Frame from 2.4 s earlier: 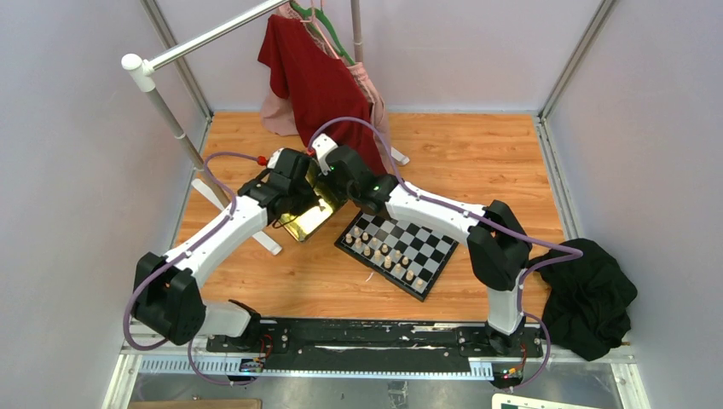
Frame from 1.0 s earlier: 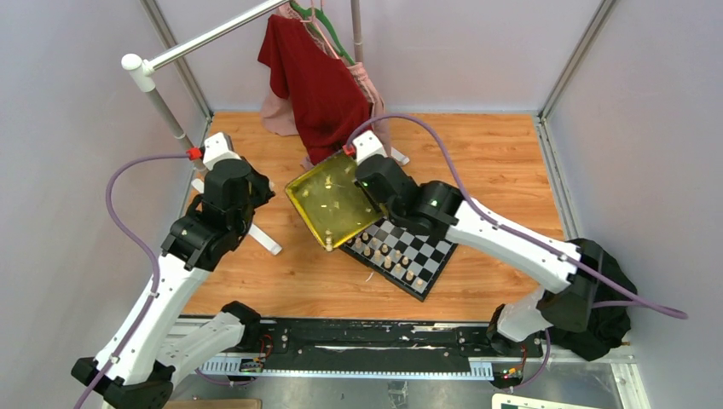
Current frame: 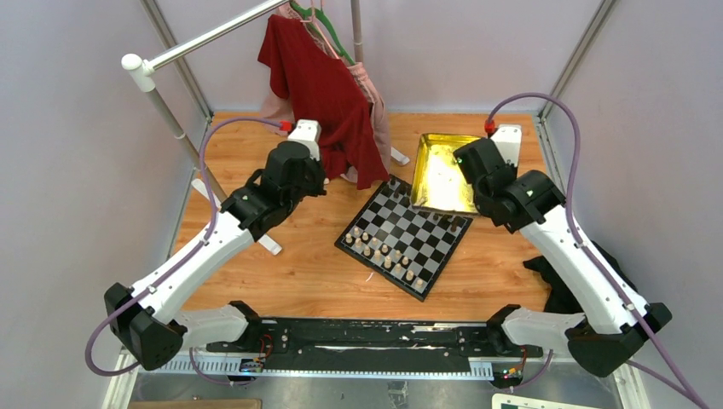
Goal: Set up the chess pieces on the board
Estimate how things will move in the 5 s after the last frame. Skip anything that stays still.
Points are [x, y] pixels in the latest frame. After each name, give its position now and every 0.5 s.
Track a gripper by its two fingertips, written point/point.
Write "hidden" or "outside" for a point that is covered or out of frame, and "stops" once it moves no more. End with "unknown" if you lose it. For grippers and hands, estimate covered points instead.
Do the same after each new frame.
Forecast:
gold metal tin: [448, 174] [470, 152] [484, 153] [493, 154] [496, 156] [496, 163] [498, 176] [502, 189] stops
light wooden chess pawn: [327, 181] hidden hidden hidden hidden [432, 247] stops
left gripper: [324, 188]/[327, 179] [349, 195]/[353, 188] [381, 214]/[385, 208] [405, 233]/[409, 228] [420, 246]/[425, 240] [412, 242]/[418, 234] [380, 231]/[388, 222] [352, 230]/[360, 222] [345, 234]/[353, 226] stops
right gripper: [477, 181]/[483, 181] [494, 166]/[501, 168] [503, 167]/[509, 170] [509, 168]/[515, 171] [512, 171]/[517, 174] [512, 179]/[517, 182] [509, 193]/[514, 196] [506, 210]/[513, 213] [509, 206]/[518, 209] [496, 184]/[507, 188] [480, 179]/[491, 182]

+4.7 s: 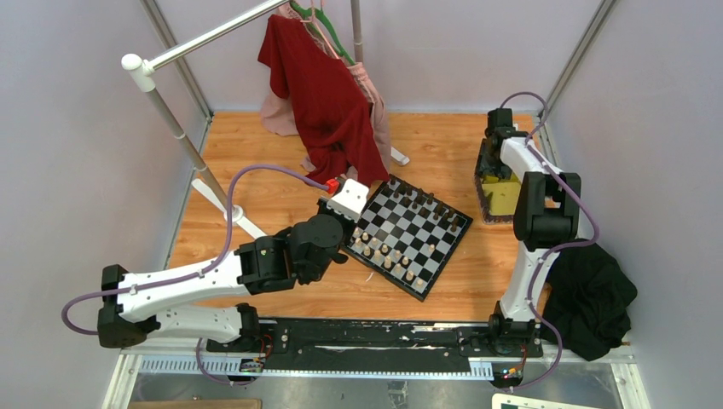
gold metal tin: [504, 194] [500, 194] [500, 194] [501, 193] [501, 192] [495, 179] [495, 175] [495, 175] [492, 175] [491, 172] [485, 167]
left gripper: [348, 229]/[356, 221] [345, 229]/[352, 221] [363, 229]/[371, 221] [360, 227]/[368, 219] [354, 227]/[362, 219] [349, 223]/[357, 215] [345, 221]/[353, 213] [341, 219]/[349, 211] [338, 217]/[346, 209] [342, 218]/[350, 210] [347, 219]/[355, 212]
right gripper: [482, 175]/[494, 179] [478, 183]/[488, 184] [481, 182]/[491, 183] [509, 171]/[518, 174] [512, 176]/[521, 180] [519, 177]/[527, 181] [520, 163]/[529, 167] [504, 152]/[514, 157] [478, 153]/[489, 156] [476, 151]/[486, 154] [472, 151]/[481, 153]

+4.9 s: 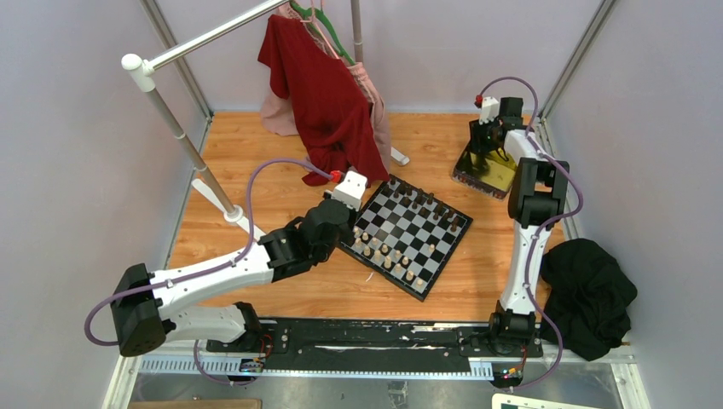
left gripper: [347, 219]/[355, 211] [350, 221]/[358, 214] [351, 222]/[359, 214] [347, 221]/[355, 213] [334, 221]/[342, 213] [322, 222]/[331, 213] [316, 222]/[325, 213] stops
right gripper: [472, 151]/[481, 154] [470, 147]/[478, 149] [470, 146]/[475, 148] [468, 151]/[474, 153] [468, 153]/[474, 155] [450, 169]/[455, 168] [432, 200]/[437, 197] [417, 225]/[423, 223] [413, 225]/[418, 222] [417, 231]/[423, 228] [419, 234]/[425, 231]

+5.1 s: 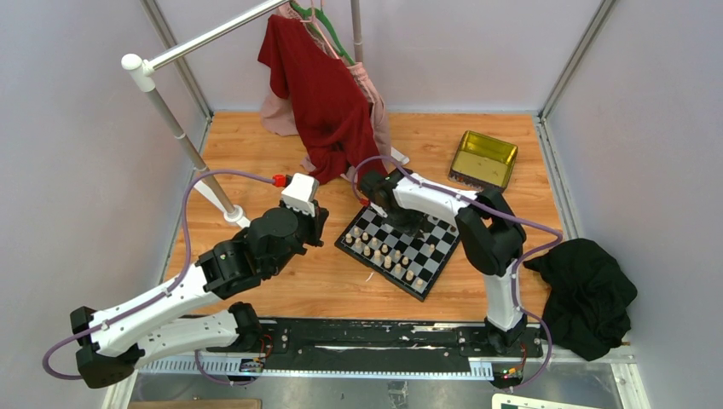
left gripper: [313, 224]/[322, 215] [313, 225]/[322, 216] [313, 225]/[322, 216] [315, 225]/[324, 216] [324, 226]/[333, 217] [331, 225]/[340, 216] [333, 224]/[342, 215] [333, 224]/[342, 215] [333, 224]/[342, 215] [331, 224]/[340, 215] [327, 225]/[336, 216]
right gripper: [419, 235]/[426, 232] [416, 235]/[423, 231] [408, 236]/[417, 231] [408, 236]/[418, 232] [419, 248]/[429, 245] [423, 247]/[433, 243] [425, 246]/[436, 242] [427, 247]/[436, 244] [428, 249]/[435, 245] [426, 250]/[432, 247] [416, 262]/[423, 258]

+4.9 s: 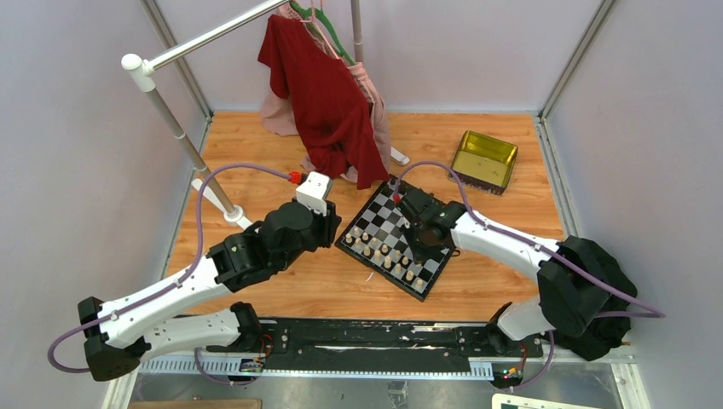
right gripper: [417, 261]/[424, 258] [414, 266]/[421, 263] [413, 267]/[421, 263] [410, 258]/[420, 254] [410, 247]/[420, 243] [410, 240]/[419, 237] [410, 236]/[417, 234] [410, 233]/[417, 231] [429, 251]/[436, 249] [428, 268]/[435, 266] [425, 273]/[432, 271]

